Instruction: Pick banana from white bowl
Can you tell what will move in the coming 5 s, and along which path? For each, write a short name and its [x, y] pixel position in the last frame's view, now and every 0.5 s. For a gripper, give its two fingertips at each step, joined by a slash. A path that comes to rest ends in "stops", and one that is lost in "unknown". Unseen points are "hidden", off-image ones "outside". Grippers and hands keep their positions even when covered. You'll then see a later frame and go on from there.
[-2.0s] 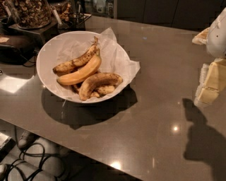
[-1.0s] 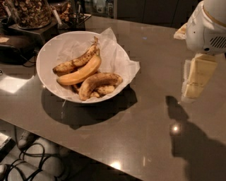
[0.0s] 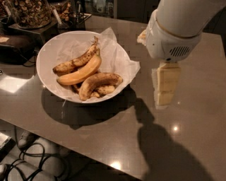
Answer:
robot gripper: [161, 107]/[138, 41] [159, 107]/[136, 40] [150, 107]/[131, 41] [136, 97]/[121, 41] [127, 92]/[114, 42] [121, 87]/[109, 47] [115, 83]/[105, 55] [113, 84]/[104, 59] [111, 85]/[103, 64] [110, 88]/[103, 68] [109, 91]/[102, 70]

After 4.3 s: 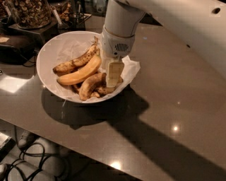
brown overripe banana: [98, 83] [98, 83] [98, 83] [98, 83] [101, 81] [104, 80] [106, 81] [103, 80] [102, 79] [102, 77] [102, 75]
robot gripper: [111, 87]/[103, 67] [109, 90]/[102, 69] [109, 86]/[105, 73] [109, 85]/[106, 74] [112, 83]/[109, 73] [115, 82]/[112, 72] [115, 82]/[113, 71] [112, 84]/[109, 70] [109, 83]/[106, 68] [109, 81]/[106, 65] [110, 78]/[106, 62]

